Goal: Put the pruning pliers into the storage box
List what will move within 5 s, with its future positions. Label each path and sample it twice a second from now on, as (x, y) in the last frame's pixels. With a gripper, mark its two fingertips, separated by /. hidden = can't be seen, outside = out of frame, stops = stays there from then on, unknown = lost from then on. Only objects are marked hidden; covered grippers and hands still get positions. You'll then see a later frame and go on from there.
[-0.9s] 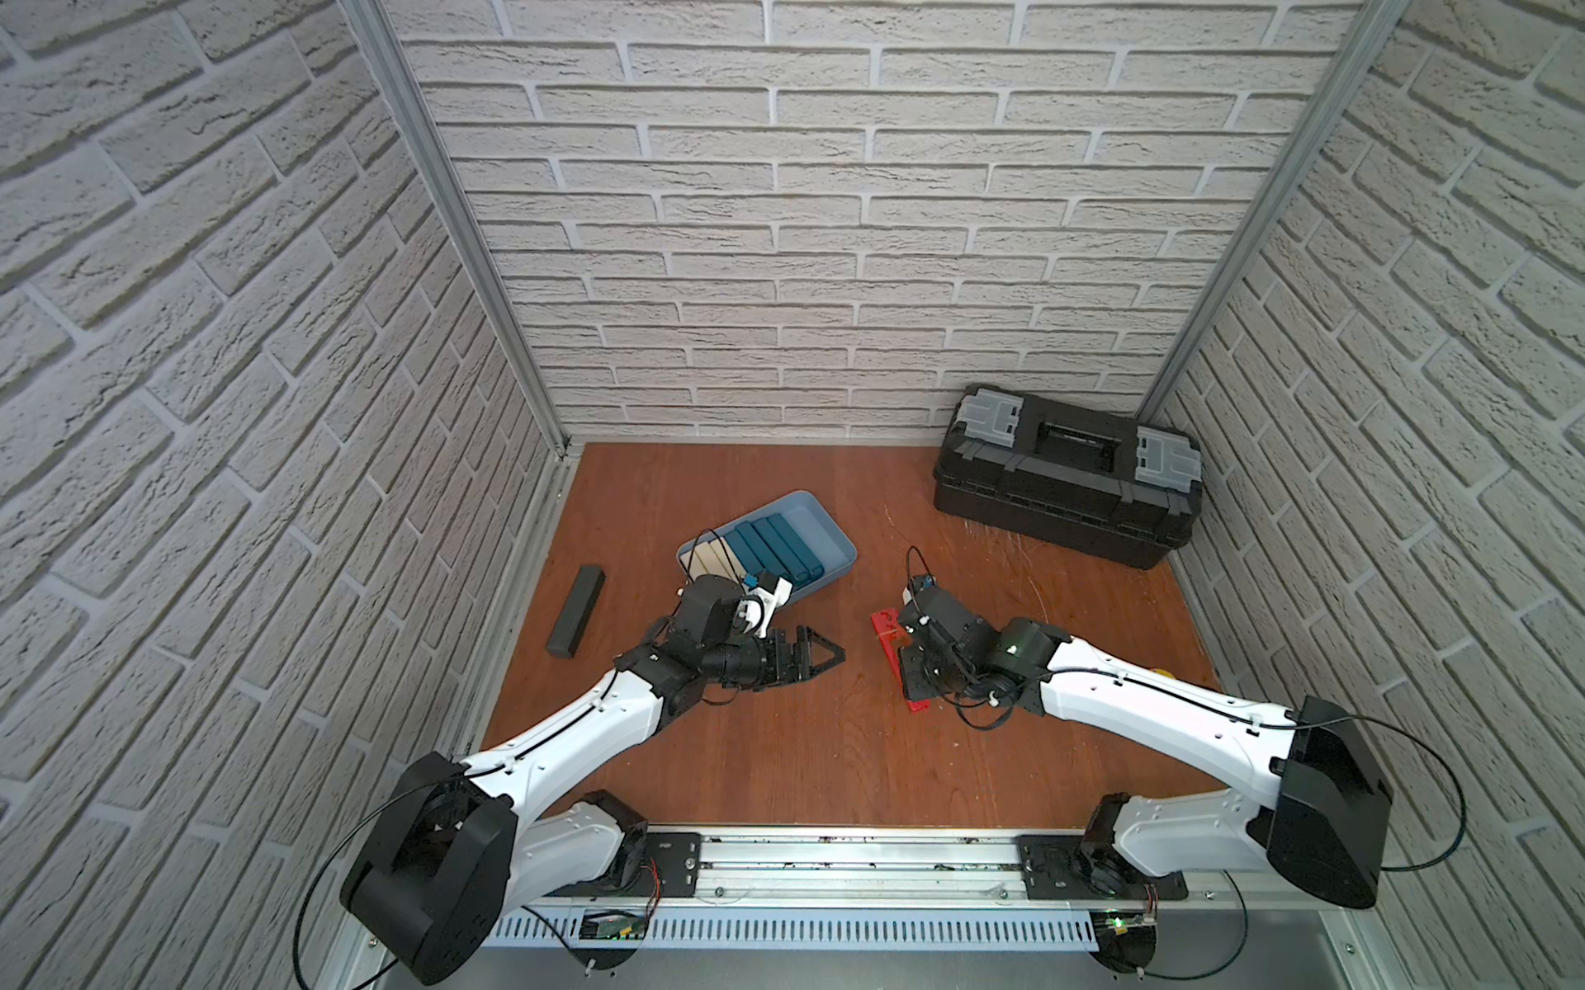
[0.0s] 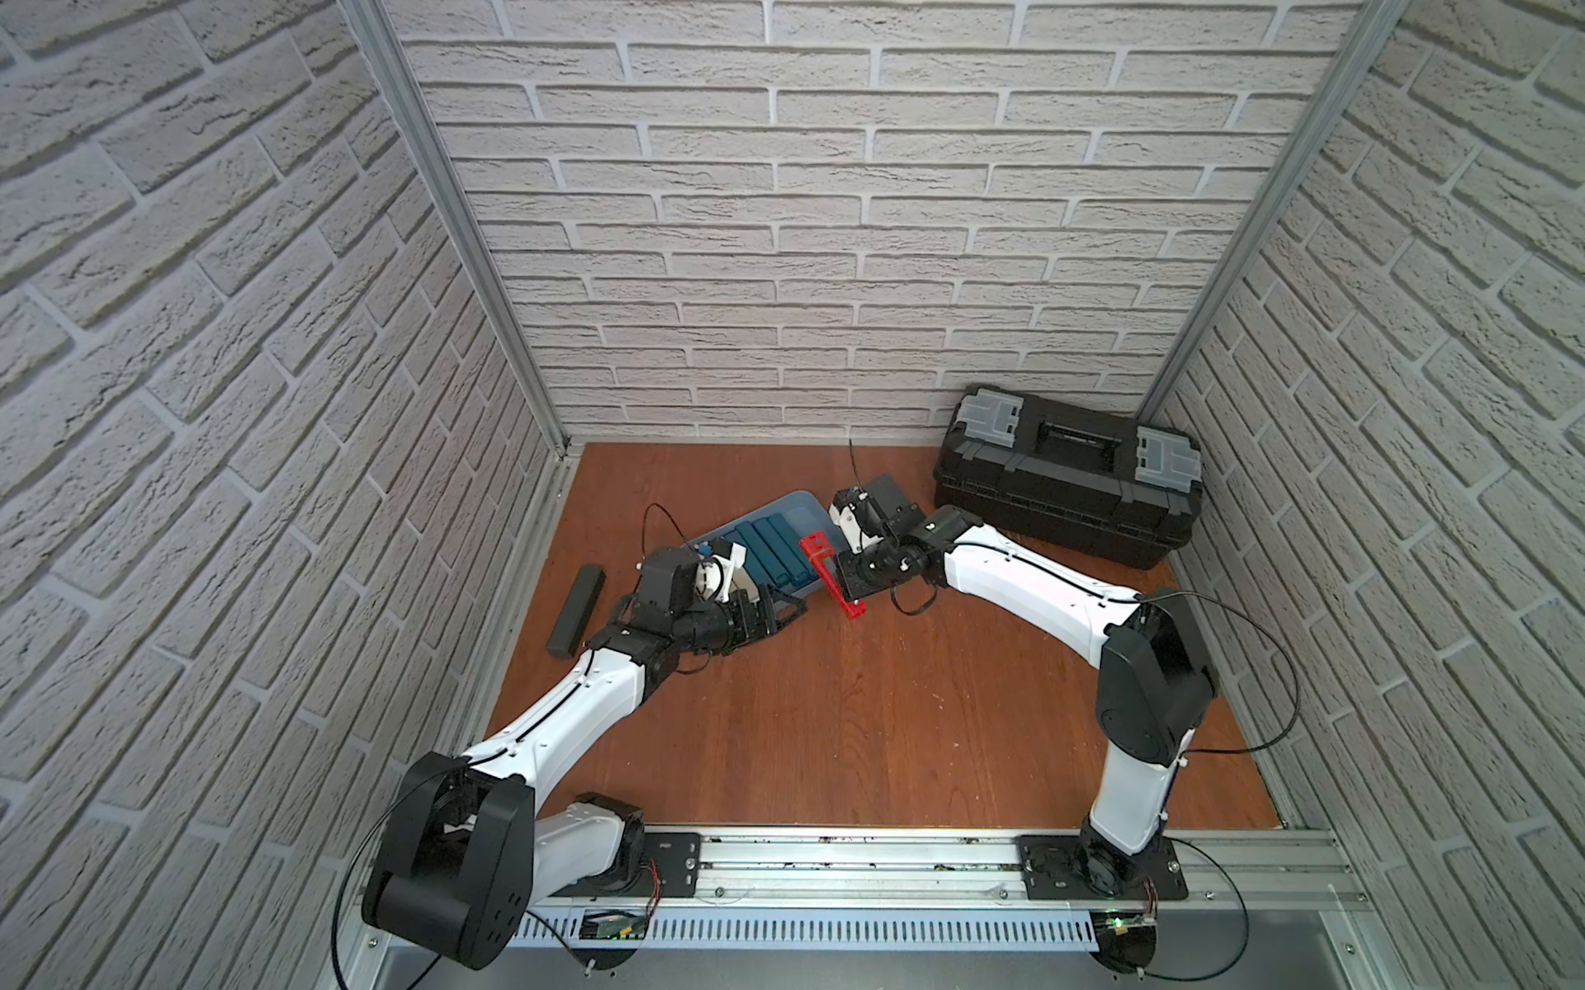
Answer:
red pruning pliers: (832, 574) (822, 546) stops
robot's left gripper: (770, 624)/(804, 606) (752, 604)/(784, 583) (738, 598)/(772, 575) (718, 601)/(755, 577) (713, 607)/(751, 583) (708, 609)/(747, 585) (707, 612)/(746, 587) (706, 612)/(745, 587) (704, 613)/(743, 589) (702, 603)/(742, 580) (683, 580)/(727, 560)
robot's right gripper: (846, 578)/(846, 578) (831, 543)/(831, 543) (824, 540)/(824, 540) (820, 526)/(820, 526) (823, 529)/(823, 529) (826, 540)/(826, 540) (824, 536)/(824, 535) (820, 541)/(829, 538) (817, 538)/(830, 533) (821, 514)/(836, 509) (839, 541)/(872, 529)

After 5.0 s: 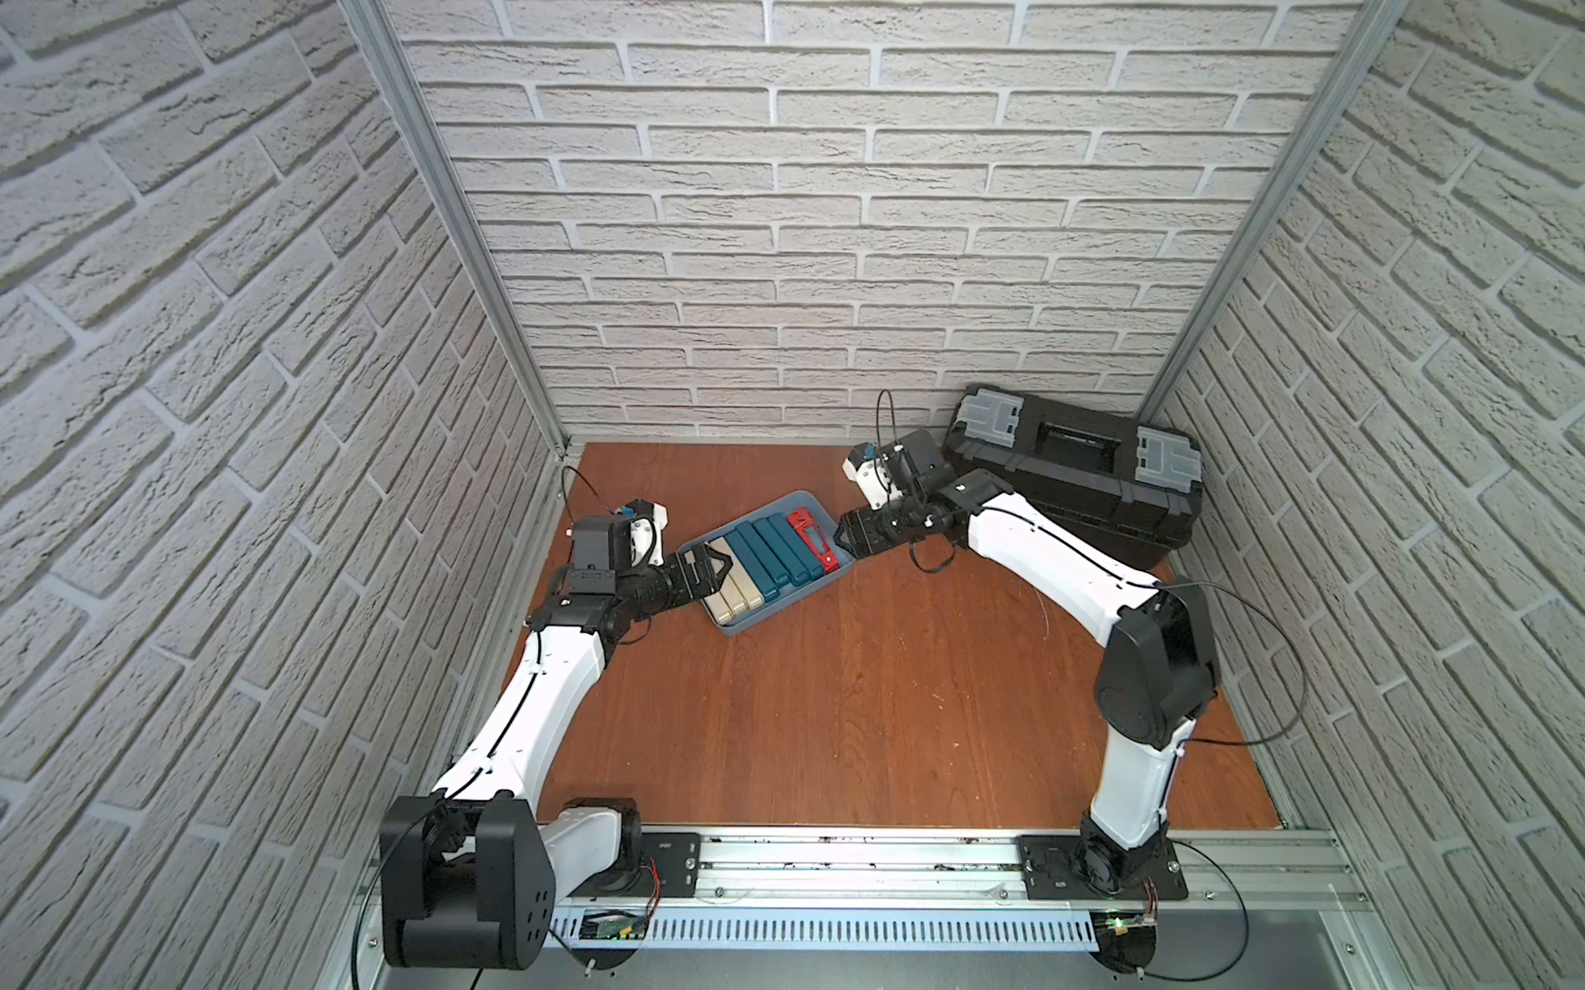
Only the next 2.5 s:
robot's left gripper: (685, 580)/(729, 560) (666, 588)/(714, 569) (630, 597)/(687, 584) (612, 597)/(669, 587) (609, 582)/(665, 577) (615, 578)/(670, 575)
robot's right gripper: (837, 540)/(869, 528) (886, 582)/(935, 564) (972, 616)/(1030, 610) (997, 592)/(1058, 588) (1001, 580)/(1061, 578) (1004, 577)/(1062, 575)

